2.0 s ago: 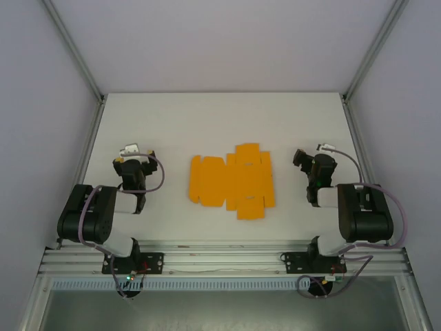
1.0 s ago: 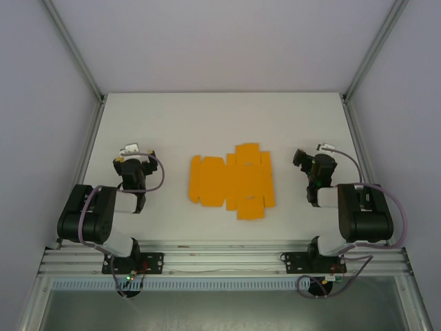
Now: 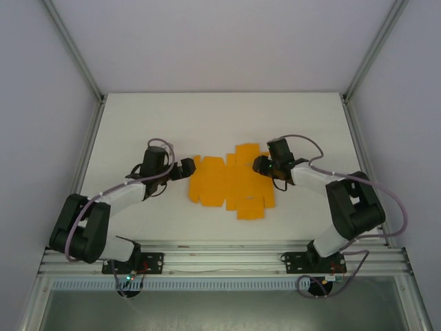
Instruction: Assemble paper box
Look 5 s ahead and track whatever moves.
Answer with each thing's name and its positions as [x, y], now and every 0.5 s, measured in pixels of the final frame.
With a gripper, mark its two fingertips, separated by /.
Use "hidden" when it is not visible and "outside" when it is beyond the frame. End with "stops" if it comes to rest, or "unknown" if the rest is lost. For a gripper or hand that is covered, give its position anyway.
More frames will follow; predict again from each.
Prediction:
orange paper box: [234, 181] [239, 180] [239, 168] [235, 144] [235, 142] [234, 146] [231, 168] [229, 179] [226, 178] [226, 181] [224, 177]
robot's left gripper: [174, 167]/[193, 164] [202, 171]/[211, 170] [211, 157]/[212, 157] [204, 135]/[204, 135] [198, 134]/[199, 134] [160, 144]/[185, 139] [186, 143]/[208, 142] [208, 139]/[226, 136] [207, 137]/[224, 132] [205, 140]/[218, 138] [204, 136]/[227, 139]
robot's right gripper: [252, 166]/[260, 166] [251, 169]/[259, 170] [250, 160]/[267, 160] [270, 149]/[287, 148] [266, 150]/[269, 149] [264, 154]/[264, 154] [256, 155]/[256, 155] [248, 156]/[248, 156] stops

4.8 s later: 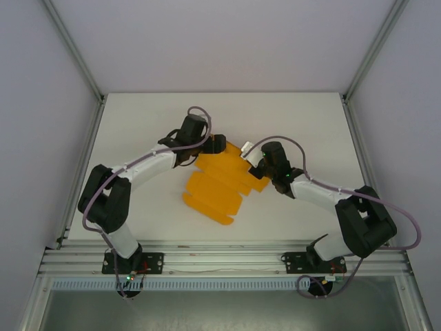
orange paper box: [225, 179] [223, 174] [221, 170] [221, 170] [220, 172] [219, 173] [221, 173] [225, 172] stops
robot's left gripper: [205, 140]/[224, 142] [198, 140]/[221, 143] [157, 165]/[181, 163] [160, 156]/[184, 154] [178, 148]/[200, 151] [187, 154]/[209, 161] [184, 148]/[208, 153] [153, 140]/[179, 137] [154, 146]/[177, 142] [171, 153]/[192, 154] [186, 155]/[206, 161]
robot's right gripper: [246, 156]/[246, 156] [247, 155]/[247, 155] [246, 153]/[246, 152] [245, 152]/[245, 152] [243, 154]/[243, 154] [239, 155]/[239, 154] [241, 149]/[242, 149] [238, 144]/[238, 144] [234, 146]/[234, 146] stops

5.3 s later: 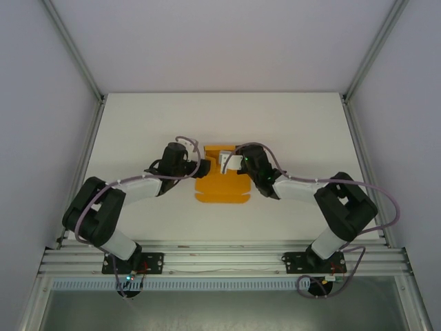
robot's left gripper: [191, 156]/[209, 162] [197, 155]/[213, 161] [202, 154]/[214, 160] [206, 151]/[210, 153] [205, 149]/[207, 149] [199, 150]/[208, 151] [206, 147]/[207, 147] [199, 149]/[210, 151] [193, 154]/[209, 158] [207, 154]/[207, 154] [211, 155]/[212, 156]
robot's right gripper: [232, 148]/[232, 148] [231, 150]/[231, 149] [229, 149]/[229, 149] [230, 149]/[230, 149] [229, 150]/[229, 150] [229, 151]/[229, 151] [229, 151]/[229, 151] [230, 152]/[230, 152] [229, 155]/[230, 155] [230, 156]/[230, 155] [238, 153]/[248, 138]

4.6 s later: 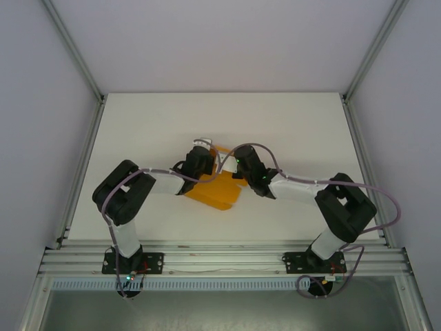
orange paper box: [220, 177] [225, 180] [230, 183] [231, 182] [233, 181] [234, 178] [238, 176] [234, 173] [229, 170] [224, 171] [225, 170]
robot's left gripper: [207, 153]/[208, 153] [213, 156]/[214, 157] [222, 157]/[223, 158] [223, 156]/[224, 156] [216, 159]/[222, 162] [219, 154]/[219, 154] [218, 151]/[219, 152] [214, 148]/[215, 148] [205, 148]/[206, 148] [201, 150]/[202, 150] [204, 148]/[205, 148]
robot's right gripper: [230, 157]/[230, 155] [250, 142]/[260, 131] [236, 133]/[237, 133] [221, 151]/[221, 151] [219, 153]/[219, 153] [217, 153]/[218, 153] [221, 147]/[221, 147] [229, 140]/[237, 138] [252, 144]/[275, 136] [241, 155]/[261, 147] [248, 152]/[266, 136]

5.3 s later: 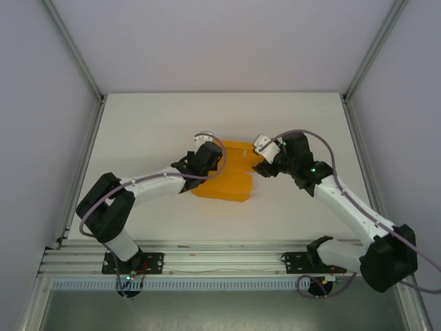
robot's right gripper: [252, 163]/[260, 146] [243, 153]/[244, 148] [239, 151]/[239, 150] [241, 147]/[241, 146] [240, 150]/[243, 135] [258, 154]/[276, 134] [258, 154]/[277, 139] [248, 147]/[263, 133] [263, 138]/[284, 124] [248, 149]/[266, 133] [252, 143]/[275, 133]

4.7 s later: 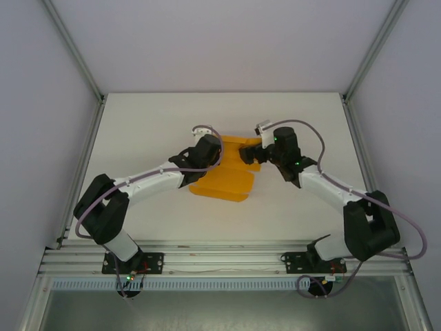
orange paper box: [227, 168] [230, 161] [229, 159] [229, 159] [229, 161] [227, 164] [224, 167] [227, 164] [230, 160] [233, 156] [235, 156]
robot's right gripper: [240, 150]/[259, 135] [262, 147]/[288, 140] [265, 161]/[288, 157] [244, 155]/[263, 147] [240, 149]/[264, 144] [288, 135]/[313, 135] [264, 147]/[279, 138] [251, 166]/[257, 153] [236, 157]/[243, 146] [243, 136]/[243, 136] [247, 133]/[247, 133]

